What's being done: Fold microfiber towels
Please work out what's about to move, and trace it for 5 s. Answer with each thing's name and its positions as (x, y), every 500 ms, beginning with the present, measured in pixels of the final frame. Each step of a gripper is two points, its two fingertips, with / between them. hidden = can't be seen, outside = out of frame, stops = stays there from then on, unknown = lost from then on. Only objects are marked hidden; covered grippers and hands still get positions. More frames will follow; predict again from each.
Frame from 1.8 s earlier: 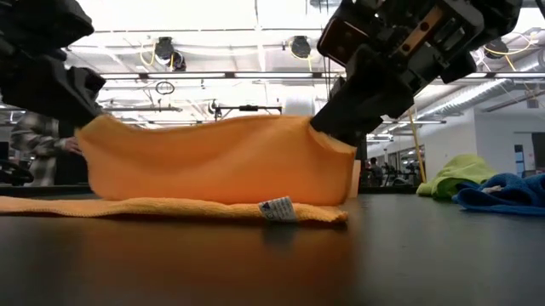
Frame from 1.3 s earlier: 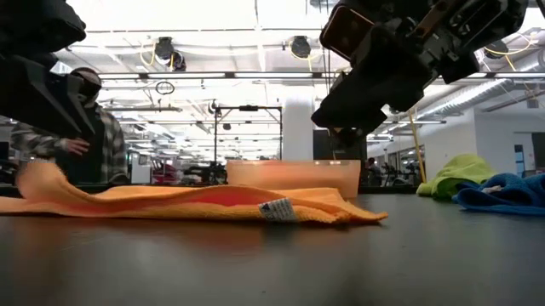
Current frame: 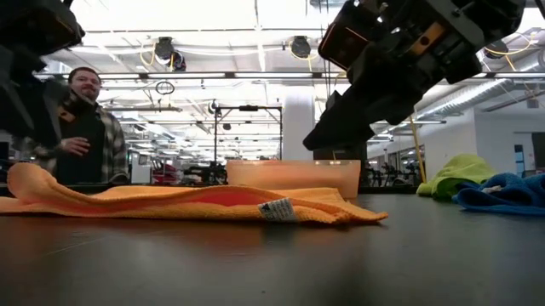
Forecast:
orange microfiber towel: (186, 203) (186, 204) (186, 204) (170, 201) (153, 195) (151, 197) (148, 200) (146, 203) (145, 204) (153, 204) (167, 203)
left gripper: (32, 132)/(60, 143) (21, 160)/(39, 162) (10, 189)/(19, 182) (39, 171)/(46, 166) (51, 136)/(58, 130) (69, 135)/(79, 132) (86, 134)/(99, 134) (96, 139)/(112, 141) (74, 169)/(92, 167) (90, 171)/(107, 168) (133, 155)/(145, 153)
right gripper: (309, 150)/(303, 142) (307, 147)/(301, 140) (304, 145)/(298, 138) (303, 144)/(297, 138) (303, 144)/(297, 138) (300, 162)/(294, 156) (296, 180)/(290, 174) (292, 195)/(287, 190) (289, 198)/(285, 194) stops

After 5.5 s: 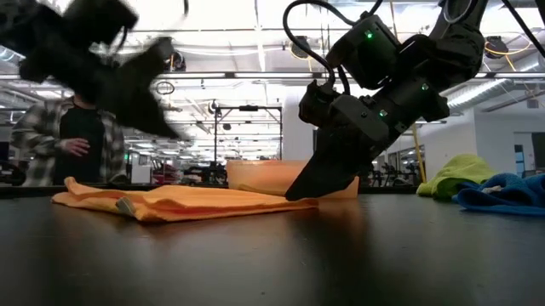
orange microfiber towel: (181, 202) (181, 202) (181, 202) (181, 203) (179, 200) (178, 194) (176, 181) (175, 169) (176, 167) (180, 159) (178, 160)
left gripper: (176, 139)/(184, 138) (160, 155)/(178, 153) (149, 193)/(178, 185) (134, 225)/(184, 200) (150, 212)/(185, 192) (163, 182)/(176, 172) (169, 140)/(178, 133) (173, 105)/(180, 99) (175, 102)/(182, 97) (182, 84)/(188, 79) (179, 87)/(185, 81)
right gripper: (290, 201)/(285, 196) (290, 201)/(285, 196) (289, 201)/(284, 196) (289, 201)/(284, 196) (290, 187)/(285, 182) (292, 164)/(287, 159) (307, 170)/(293, 163) (323, 185)/(300, 174) (324, 197)/(299, 179) (310, 185)/(290, 167) (300, 190)/(293, 175)

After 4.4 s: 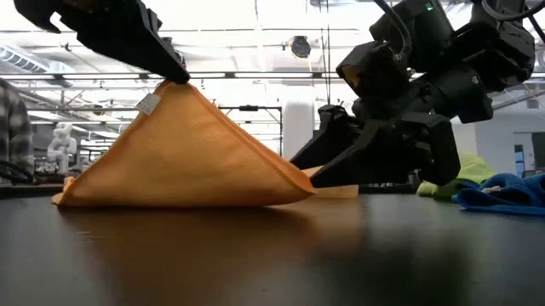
orange microfiber towel: (181, 159) (179, 160) (177, 162) (204, 124) (225, 150) (221, 179) (206, 189) (192, 193) (167, 194) (140, 194) (129, 194)
left gripper: (183, 83)/(189, 78) (180, 86)/(186, 81) (176, 89)/(182, 83) (111, 56)/(118, 50) (114, 108)/(122, 103) (129, 142)/(137, 137) (125, 172)/(132, 168) (118, 170)/(124, 166) (110, 171)/(116, 167) (102, 176)/(108, 172) (113, 174)/(119, 169)
right gripper: (313, 184)/(290, 165) (302, 189)/(292, 173) (292, 194)/(295, 181) (330, 69)/(332, 59) (315, 87)/(315, 80) (286, 151)/(283, 146) (274, 171)/(270, 165) (259, 155)/(255, 151) (250, 153)/(246, 149) (242, 155)/(238, 151) (240, 169)/(236, 164)

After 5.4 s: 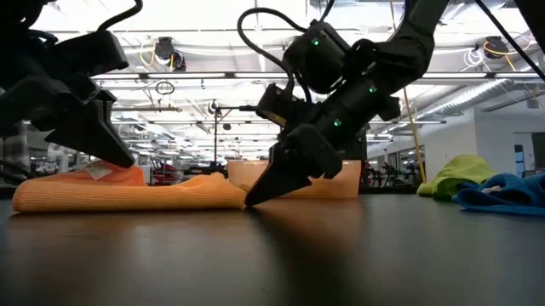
orange microfiber towel: (129, 192) (128, 193) (128, 193) (130, 191) (143, 183) (155, 174) (159, 175) (164, 188) (169, 195) stops
left gripper: (128, 167)/(134, 162) (119, 173)/(126, 167) (119, 173)/(126, 167) (116, 168)/(123, 163) (97, 144)/(105, 138) (78, 120)/(88, 114) (86, 116)/(94, 111) (92, 159)/(100, 155) (92, 188)/(100, 184) (106, 150)/(115, 144) (153, 110)/(159, 105)
right gripper: (250, 206)/(245, 201) (275, 216)/(268, 209) (240, 153)/(236, 148) (222, 176)/(218, 170) (245, 144)/(241, 138) (268, 113)/(264, 107) (259, 131)/(254, 126) (247, 168)/(243, 163) (236, 169)/(232, 165) (250, 124)/(244, 118) (279, 122)/(275, 116)

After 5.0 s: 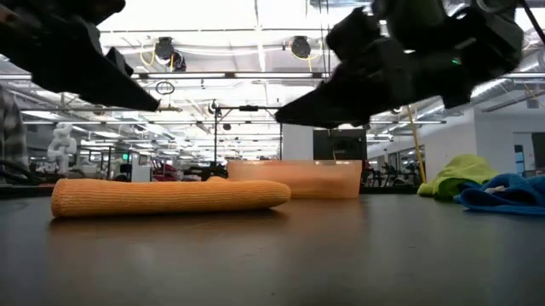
left gripper: (153, 110)/(159, 105) (168, 107)/(173, 102) (175, 107)/(179, 101) (175, 108)/(179, 102) (170, 111)/(174, 105) (175, 121)/(180, 114) (180, 130)/(186, 123) (158, 129)/(174, 127) (128, 126)/(157, 130) (107, 141)/(145, 145) (99, 185)/(143, 177)
right gripper: (279, 122)/(275, 116) (285, 108)/(282, 101) (287, 104)/(285, 97) (288, 103)/(286, 97) (290, 106)/(288, 99) (290, 108)/(287, 101) (290, 109)/(286, 102) (284, 116)/(280, 109) (277, 123)/(273, 117) (273, 135)/(266, 128) (274, 153)/(262, 145)

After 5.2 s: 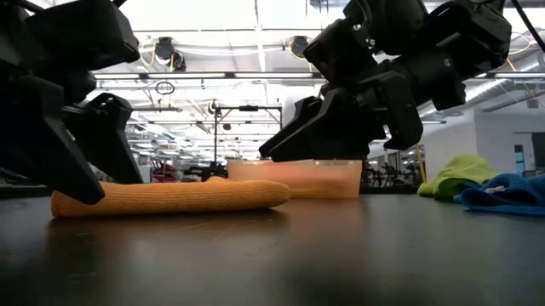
orange microfiber towel: (169, 196) (169, 196) (169, 196) (169, 198) (169, 199) (169, 199) (169, 195) (169, 190) (173, 186) (181, 184) (181, 184)
left gripper: (96, 202)/(141, 190) (91, 190)/(133, 183) (85, 178)/(125, 175) (82, 195)/(121, 183) (79, 211)/(117, 190) (78, 221)/(112, 194) (83, 207)/(107, 184) (89, 194)/(103, 173) (94, 185)/(101, 166) stops
right gripper: (274, 160)/(260, 152) (269, 165)/(256, 157) (264, 171)/(253, 162) (265, 185)/(255, 173) (266, 199)/(257, 184) (268, 210)/(260, 193) (273, 210)/(267, 193) (277, 209)/(275, 193) (282, 202)/(282, 186) (285, 192)/(287, 176) (284, 191)/(286, 176)

